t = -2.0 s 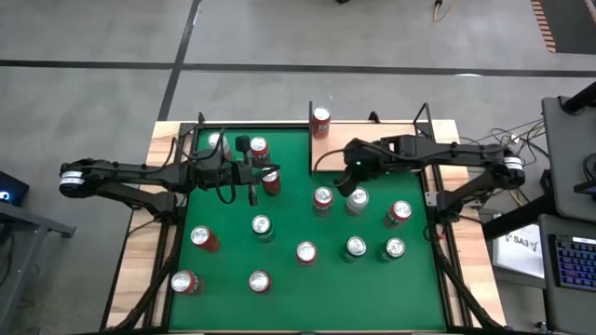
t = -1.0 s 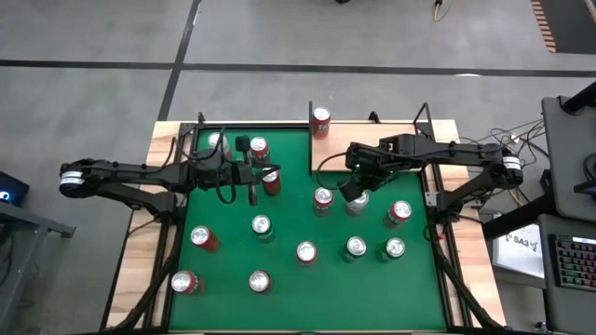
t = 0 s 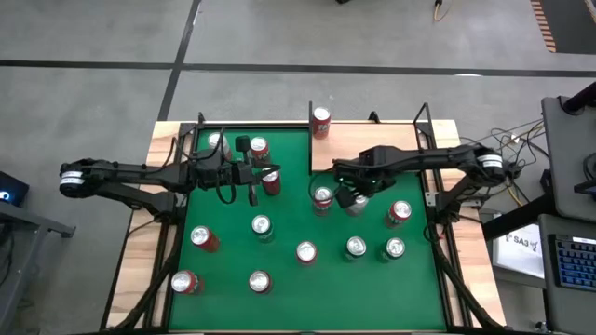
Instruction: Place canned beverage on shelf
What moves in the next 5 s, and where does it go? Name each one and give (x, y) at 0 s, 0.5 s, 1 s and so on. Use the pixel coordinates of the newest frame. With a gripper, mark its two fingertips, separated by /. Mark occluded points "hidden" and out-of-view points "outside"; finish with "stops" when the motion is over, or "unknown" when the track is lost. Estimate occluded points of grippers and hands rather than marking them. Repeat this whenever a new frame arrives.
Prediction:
silver and red soda can: (357, 202) (356, 200) (355, 198) (351, 171) (349, 155) (347, 151) (346, 149) stops
robot's right gripper: (351, 201)/(367, 193) (351, 202)/(364, 194) (351, 195)/(365, 189) (346, 165)/(360, 159) (347, 152)/(360, 145) (341, 144)/(354, 138) (342, 146)/(356, 139) (340, 145)/(353, 138) (337, 145)/(353, 136) (338, 133)/(353, 124) (352, 157)/(357, 152)

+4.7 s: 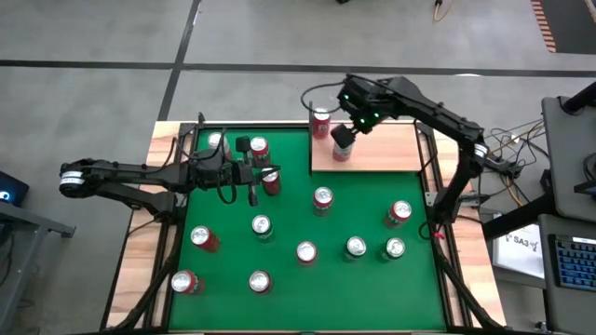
robot's left gripper: (280, 167)/(280, 167) (280, 167)/(280, 167) (280, 167)/(280, 167) (280, 167)/(280, 167) (280, 167)/(280, 167) (280, 167)/(280, 167) (281, 182)/(281, 182) (274, 214)/(274, 214) (265, 216)/(265, 221) (261, 209)/(262, 231) (264, 216)/(264, 238)
robot's right gripper: (343, 140)/(357, 130) (352, 162)/(352, 162) (348, 151)/(348, 151) (345, 145)/(345, 145) (344, 141)/(344, 141) (344, 141)/(344, 141) (340, 166)/(340, 166) (335, 191)/(335, 191) stops

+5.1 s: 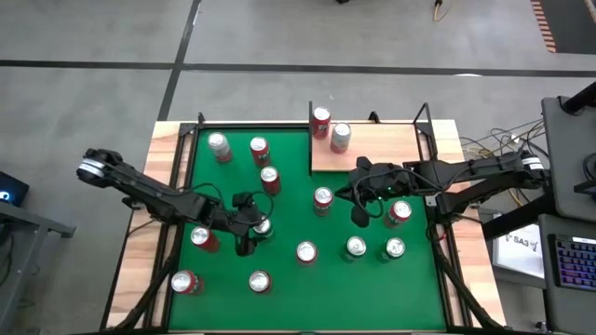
green soda can: (263, 229) (264, 228) (278, 221) (281, 214) (283, 208) (286, 201) (309, 185) (330, 169) (346, 154) (358, 147) (364, 148)
robot's left gripper: (265, 217)/(266, 238) (267, 217)/(267, 236) (282, 208)/(278, 230) (286, 198)/(283, 219) (287, 195)/(284, 216) (286, 187)/(283, 214) (281, 183)/(277, 210) (282, 180)/(278, 207) (285, 185)/(280, 211) stops
robot's right gripper: (335, 195)/(335, 195) (333, 194)/(333, 194) (317, 204)/(317, 200) (299, 218)/(298, 195) (288, 218)/(286, 196) (292, 210)/(291, 191) (310, 196)/(310, 176) (330, 178)/(335, 160) (340, 162)/(348, 149) (351, 149)/(364, 141) (356, 155)/(369, 148)

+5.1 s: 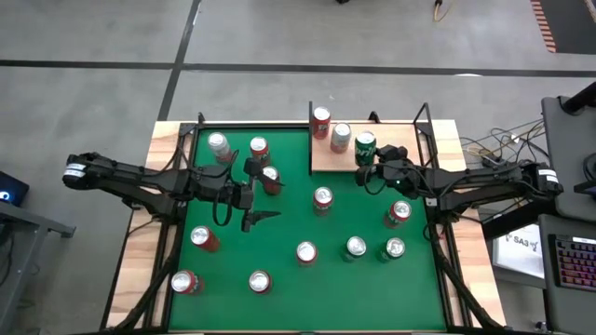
robot's left gripper: (284, 186)/(280, 212) (284, 184)/(281, 210) (284, 183)/(281, 209) (284, 183)/(281, 209) (285, 182)/(281, 207) (277, 172)/(276, 197) (269, 167)/(270, 193) stops

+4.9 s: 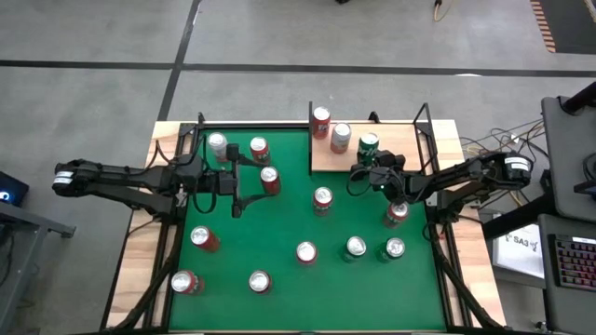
green soda can: (367, 150) (367, 147) (366, 145) (366, 142) (361, 141) (359, 140) (359, 142) (359, 144) (360, 146) (362, 146) (362, 141)
robot's right gripper: (357, 155)/(372, 151) (359, 152)/(376, 148) (359, 149)/(378, 146) (359, 150)/(376, 146) (358, 146)/(373, 144) (358, 142)/(375, 139) (357, 140)/(374, 136) (354, 145)/(372, 140) (353, 147)/(371, 141) stops

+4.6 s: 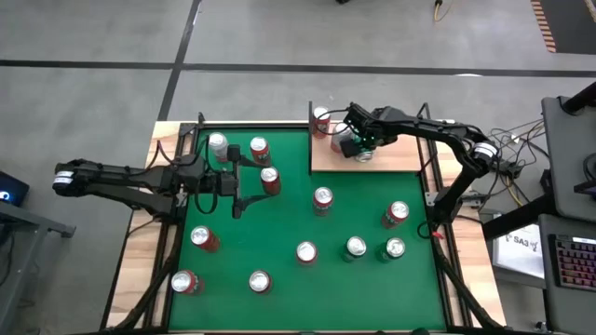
green soda can: (362, 146) (362, 140) (362, 133) (358, 133) (337, 154) (319, 168) (317, 171) (315, 174) (313, 175) (312, 172) (310, 169)
robot's left gripper: (270, 168)/(270, 194) (270, 168)/(270, 194) (270, 168)/(270, 195) (270, 172)/(268, 200) (286, 180)/(282, 208) (296, 170)/(297, 198) (304, 160)/(306, 186) (317, 164)/(318, 188) (314, 164)/(315, 185) (304, 156)/(308, 176) (304, 156)/(309, 176)
robot's right gripper: (354, 150)/(371, 145) (358, 148)/(372, 144) (371, 132)/(387, 128) (350, 146)/(362, 137) (332, 170)/(341, 154) (317, 182)/(324, 164) (314, 185)/(322, 166) (313, 186)/(321, 168) (315, 186)/(323, 165) (318, 175)/(328, 154) (303, 174)/(313, 153)

